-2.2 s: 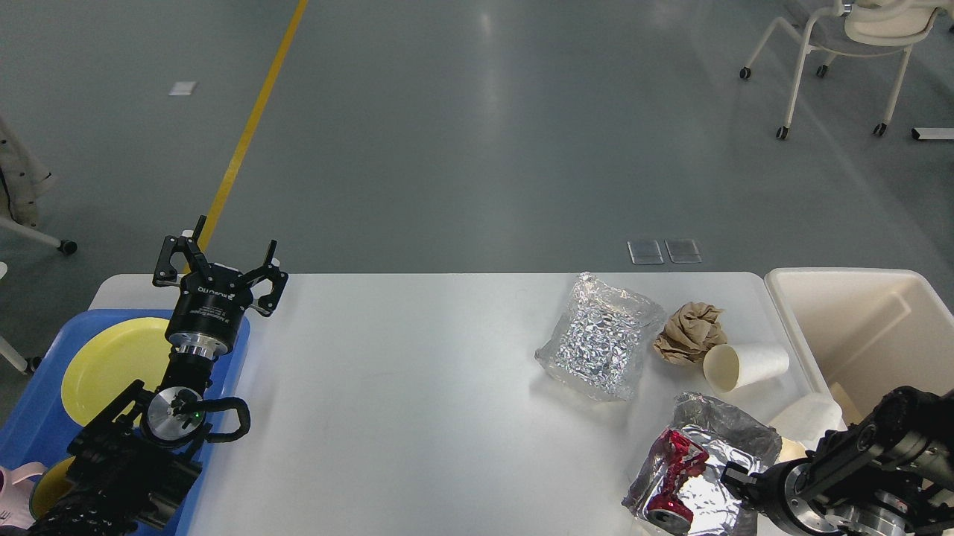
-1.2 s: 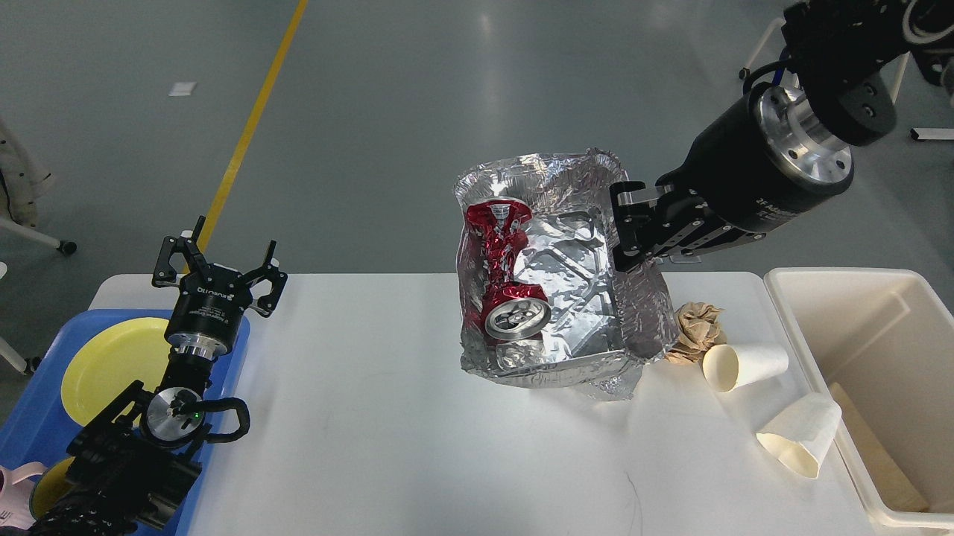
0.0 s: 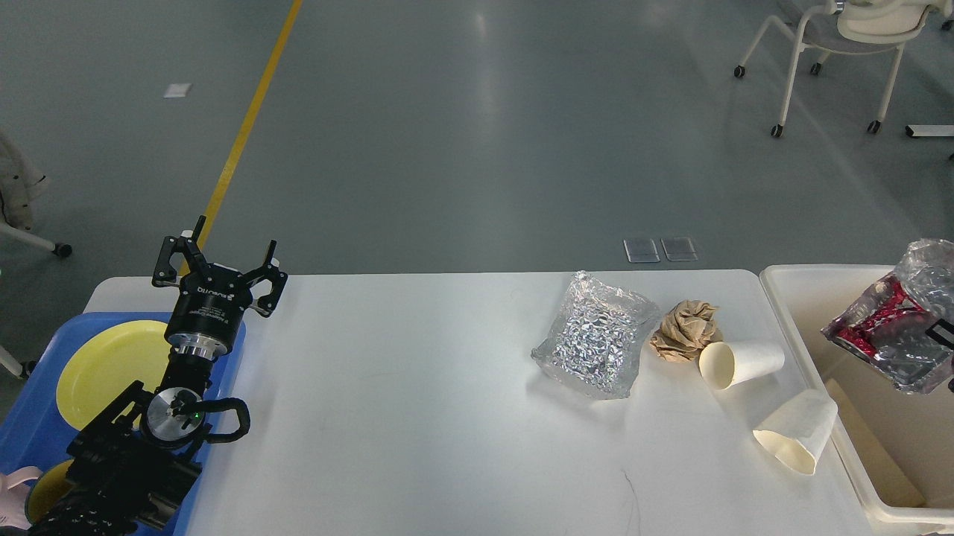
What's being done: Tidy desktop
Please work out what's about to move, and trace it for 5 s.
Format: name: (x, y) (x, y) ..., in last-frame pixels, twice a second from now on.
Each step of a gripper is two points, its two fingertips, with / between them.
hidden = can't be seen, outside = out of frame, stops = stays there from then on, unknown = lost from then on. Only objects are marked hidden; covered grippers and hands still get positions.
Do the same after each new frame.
silver foil tray: (905, 319) (886, 378) (856, 400) stops
crushed red can: (875, 319) (865, 369) (862, 413) stops
robot's right gripper: outside (943, 336)/outside (900, 222)/(949, 266) (695, 128)/(751, 156) (578, 262)/(657, 257) (613, 308)/(686, 315) (627, 340)/(687, 356) (611, 346)/(667, 371) (608, 366)/(663, 388) (600, 377)/(654, 400) (601, 404)/(655, 426)

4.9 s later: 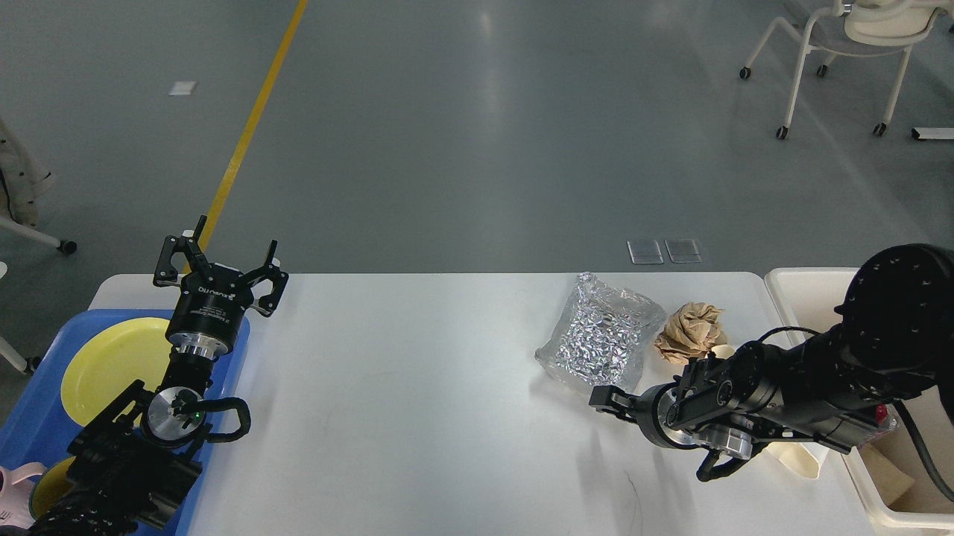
crinkled foil sheet: (601, 335) (604, 313) (605, 310) (604, 311) (603, 313) (587, 323) (599, 318) (581, 306) (717, 270) (856, 242) (865, 270)
robot's right gripper: (602, 403)/(656, 425) (612, 364)/(665, 386) (610, 350)/(662, 374) (616, 328)/(656, 365) (631, 361)/(631, 361) (626, 379)/(626, 379) (684, 313)/(684, 313) (652, 304)/(652, 304) (817, 290)/(817, 290) (926, 290)/(926, 290) (905, 300)/outside

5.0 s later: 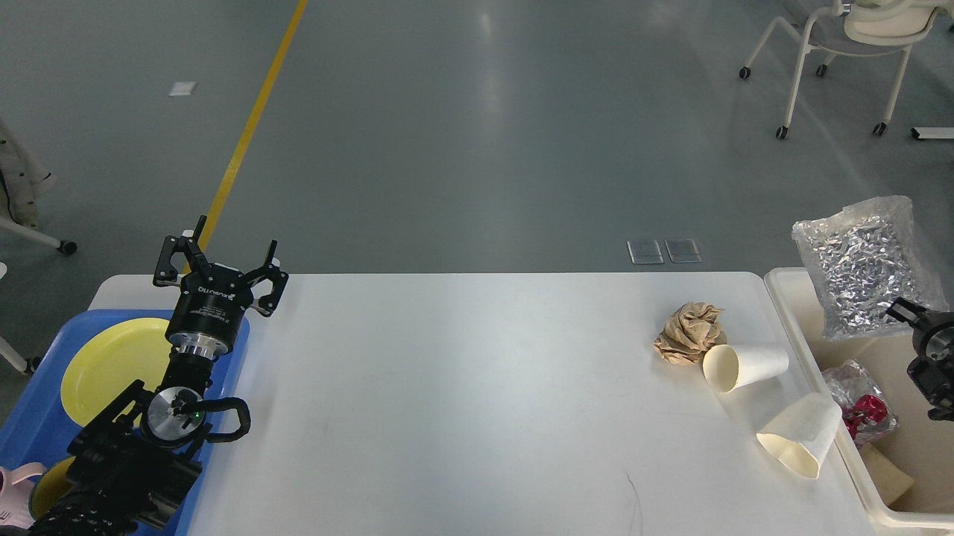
crinkled foil sheet: (866, 268) (838, 365) stops
white paper cup: (745, 366) (745, 366) (745, 366) (745, 366) (745, 366) (745, 366) (745, 366) (745, 366) (737, 369) (752, 327) (771, 258)
robot's right gripper: (905, 300)/outside (896, 279)/outside (725, 248)/(783, 266) (611, 323)/(684, 332) (699, 313)/(770, 329) (817, 299)/(880, 329) (781, 316)/(826, 357) (749, 323)/(783, 367) (751, 354)/(757, 362) (758, 356)/(758, 356) (806, 258)/(806, 258)

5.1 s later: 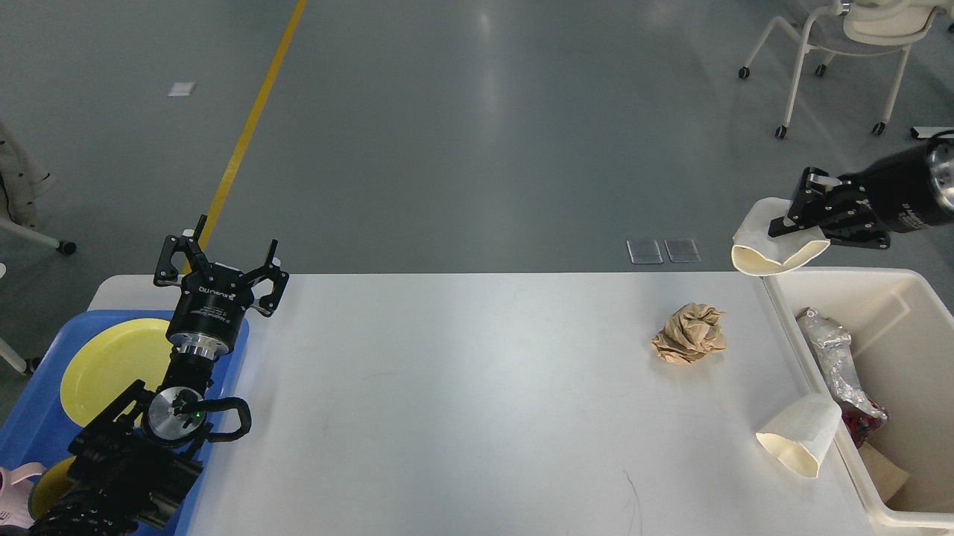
white paper cup: (777, 238) (773, 252) (826, 277) (932, 316) (908, 378) (877, 447) (876, 462) stops
robot's right gripper: (764, 228)/(764, 228) (680, 275)/(680, 275) (876, 251)/(876, 251) outside (935, 320)/outside (911, 270)/outside (752, 212)/(815, 234) (657, 292)/(734, 305) (716, 297)/(783, 320) (703, 308)/(748, 348) (674, 299)/(705, 341)

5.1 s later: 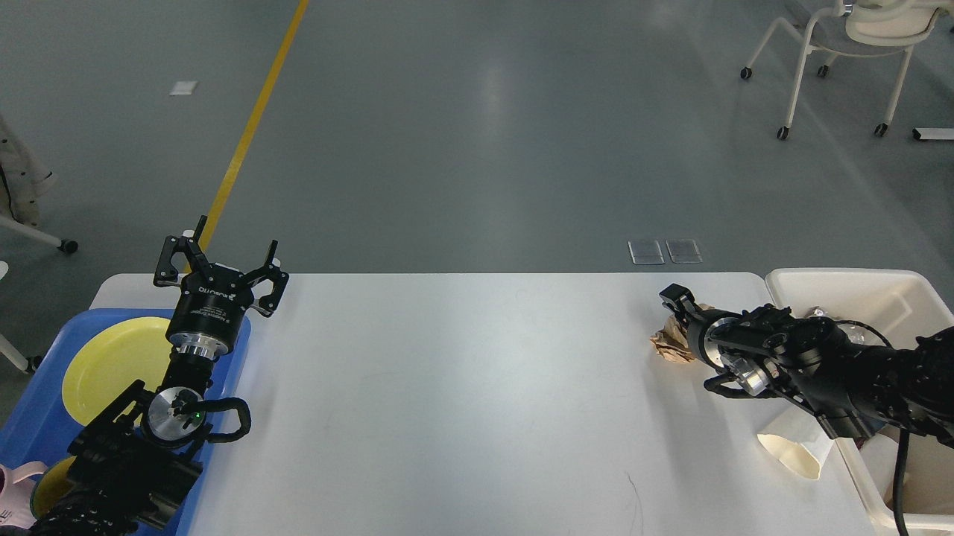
crumpled brown paper: (687, 333) (683, 326) (681, 317) (674, 303) (667, 289) (807, 257) (929, 279) (924, 346) (894, 371) (866, 378) (850, 383)
robot's right gripper: (676, 310)/(695, 335) (680, 330)/(680, 330) (677, 327)/(677, 327) (716, 286)/(716, 286) (680, 297)/(680, 297) (819, 250)/(819, 250) outside (943, 300)/outside (922, 257)/outside (727, 157)/(793, 179) (576, 232)/(652, 239)

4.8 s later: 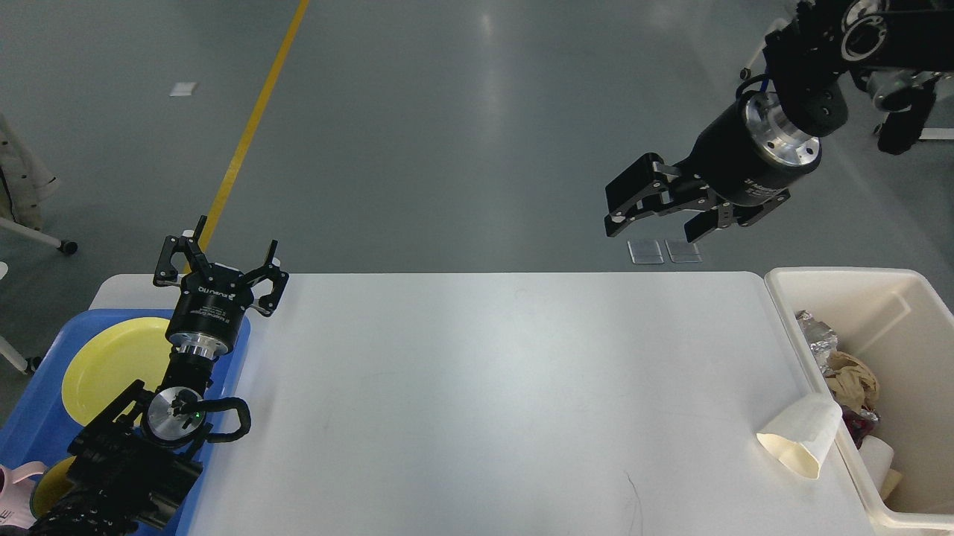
white paper cup: (801, 435) (801, 435) (801, 435) (801, 435) (799, 437) (791, 427) (719, 282) (682, 288) (836, 308) (939, 304) (945, 308)
robot's right gripper: (600, 228)/(674, 233) (656, 275)/(729, 290) (794, 357)/(859, 389) (797, 404)/(855, 441) (815, 433)/(816, 433) (807, 426)/(807, 426) (727, 267)/(727, 267) (659, 267)/(659, 267) (871, 292)/(871, 292) outside (934, 278)/outside

